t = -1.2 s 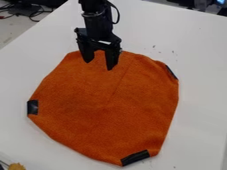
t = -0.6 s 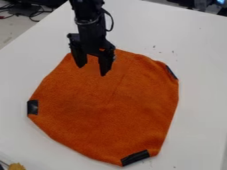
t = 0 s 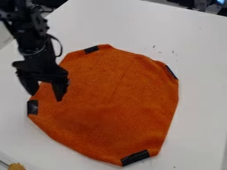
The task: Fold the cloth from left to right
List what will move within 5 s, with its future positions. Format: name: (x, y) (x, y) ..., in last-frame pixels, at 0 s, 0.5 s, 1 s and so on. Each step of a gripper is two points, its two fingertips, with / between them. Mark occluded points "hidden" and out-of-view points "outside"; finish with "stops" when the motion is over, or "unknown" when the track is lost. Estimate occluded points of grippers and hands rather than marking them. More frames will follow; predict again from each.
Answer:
orange cloth with black tape: (107, 103) (107, 102) (105, 102) (104, 101) (103, 100) (91, 100) (101, 98) (111, 96) (113, 93) (115, 90) (115, 89)
black robot gripper: (33, 95)/(59, 102) (16, 108)/(42, 112) (18, 109)/(38, 112) (21, 110)/(34, 112) (23, 111)/(30, 112) (13, 98)/(20, 99) (49, 83)/(55, 84) (86, 75)/(91, 76) (102, 79)/(107, 79) (110, 74)/(118, 75) (117, 68)/(139, 71)

